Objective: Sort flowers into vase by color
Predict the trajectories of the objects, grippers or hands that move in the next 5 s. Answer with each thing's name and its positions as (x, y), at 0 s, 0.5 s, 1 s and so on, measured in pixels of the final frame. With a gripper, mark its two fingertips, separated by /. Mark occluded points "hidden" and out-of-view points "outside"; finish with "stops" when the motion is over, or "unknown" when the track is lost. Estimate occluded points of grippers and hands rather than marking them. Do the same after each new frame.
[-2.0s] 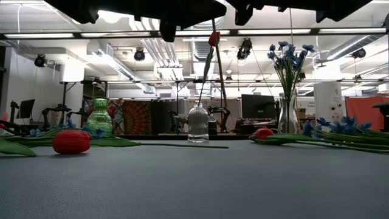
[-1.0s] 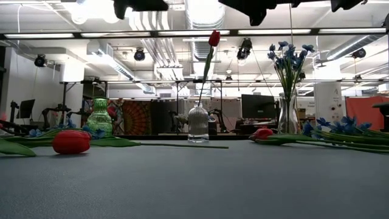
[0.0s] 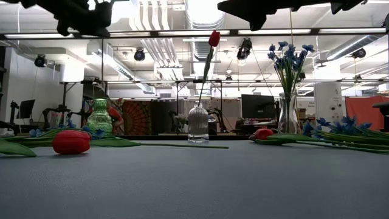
dark maroon tulip with loose petal: (103, 30) (102, 41) (102, 46) (102, 51) (100, 67) stops
robot's left gripper: (109, 35)/(109, 35) (107, 46)/(107, 46) (107, 56)/(107, 56) (106, 55)/(107, 55) (102, 62)/(111, 61) (93, 56)/(106, 54) (83, 46)/(96, 41) (63, 36)/(76, 28) (88, 7)/outside outside outside
robot's right gripper: outside/(218, 6) outside/(218, 6) outside/(218, 7) outside/(218, 7) outside/(218, 7) outside/(218, 8) outside/(218, 8) (220, 2)/(220, 17) (242, 41)/(244, 52) (296, 90)/(302, 96) (305, 101)/(311, 106)

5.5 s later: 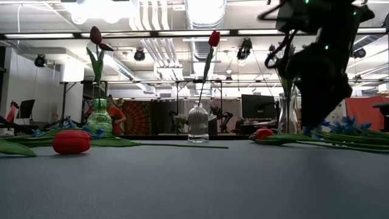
dark maroon tulip: (299, 141) (299, 141) (290, 141) (284, 139) (278, 117) (264, 113) (261, 128) (261, 140) (261, 141) (261, 137) (260, 134)
red tulip: (307, 138) (307, 138) (298, 139) (293, 135) (291, 130) (292, 139) stops
robot's left gripper: outside (163, 29)/(167, 15) (184, 33)/(192, 24) (196, 51)/(196, 38) (198, 43)/(199, 29) (199, 42)/(200, 28) (200, 43)/(202, 29) (198, 47)/(200, 34) (196, 49)/(198, 37) (194, 54)/(195, 42) (194, 55)/(197, 45)
robot's right gripper: (306, 126)/(314, 128) (317, 148)/(324, 144) (317, 148)/(319, 147) (317, 140)/(317, 140) (306, 103)/(306, 104) (301, 106)/(301, 106) (299, 130)/(299, 130) (299, 127)/(300, 129) (261, 130)/(260, 129) (254, 151)/(255, 150) (255, 144)/(255, 144)

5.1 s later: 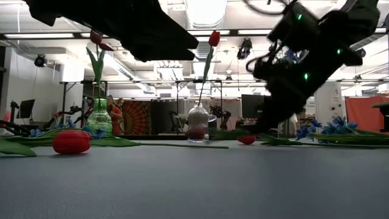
dark maroon tulip: (260, 133) (255, 93) (250, 53) (244, 12) (242, 11) (241, 11) hidden hidden hidden (102, 32) (103, 35)
robot's left gripper: (193, 56)/(196, 46) (186, 50)/(189, 35) (223, 27)/(232, 6) (239, 1)/outside outside outside outside (179, 14)/(179, 14) (128, 21)/(128, 21) (109, 25)/(109, 25) (109, 34)/(109, 34)
robot's right gripper: (252, 133)/(252, 133) (245, 56)/(245, 56) (235, 7)/(235, 7) outside (230, 2)/(230, 2) outside outside/(228, 10) (237, 2)/(236, 13) stops

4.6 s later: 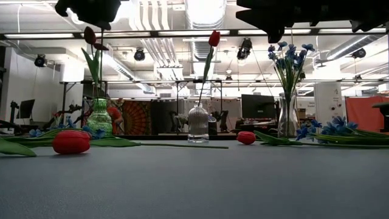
dark maroon tulip: (102, 32) (103, 36) (104, 40) (103, 44) (101, 49) (101, 68) stops
robot's left gripper: (109, 28)/(109, 28) (109, 35)/(109, 35) (110, 38)/(110, 38) (108, 39)/(110, 39) (106, 39)/(111, 39) (104, 39)/(113, 39) (111, 30)/(123, 27) (125, 2)/outside outside outside (106, 17)/(95, 4)
robot's right gripper: (236, 4)/(235, 15) (236, 5)/(235, 15) (236, 6)/(235, 17) (236, 6)/(235, 17) (236, 6)/(235, 17) (236, 6)/(235, 17) (236, 6)/(235, 17) (234, 18)/(234, 28) (249, 58)/(250, 64) (293, 93)/(296, 96) (372, 102)/(376, 103)

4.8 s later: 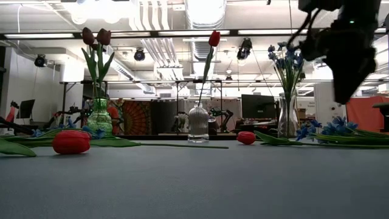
bunch of blue flowers: (344, 134) (344, 134) (344, 134) (345, 132) (334, 121) (294, 78) (264, 18) (276, 15) (279, 26) (282, 38) (284, 51)
robot's left gripper: outside (123, 46)/(116, 45) (142, 54)/(140, 55) (145, 70)/(145, 73) (152, 64)/(154, 68) (159, 63)/(160, 65) (185, 54)/(184, 54) (175, 3)/outside outside stops
robot's right gripper: (340, 101)/(345, 103) outside (384, 132)/outside outside (383, 141)/(384, 141) (307, 88)/(308, 88) (260, 26)/(260, 26) (271, 17)/(271, 17) (280, 37)/(280, 37) (279, 44)/(279, 44) (275, 49)/(279, 50)

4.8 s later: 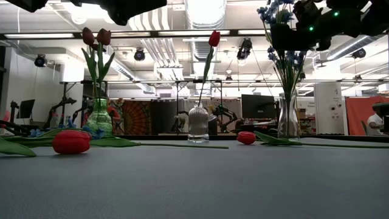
bunch of blue flowers: (283, 45) (284, 59) (285, 73) (286, 75) (287, 75) (288, 75) (294, 73) stops
robot's left gripper: (166, 1)/outside (165, 3)/outside (165, 4)/outside (165, 5)/outside (161, 30)/(162, 21) (159, 35)/(160, 26) (159, 35)/(160, 26) (159, 36)/(160, 26) (134, 63)/(134, 54) (79, 68)/(73, 53) outside
robot's right gripper: (276, 48)/(278, 49) (276, 52)/(282, 52) (276, 58)/(286, 58) (277, 60)/(291, 60) (280, 60)/(293, 60) (283, 58)/(296, 60) (284, 50)/(297, 53) (285, 34)/(297, 38) (283, 16)/(294, 22) (280, 9)/(289, 19) (280, 8)/(287, 20)

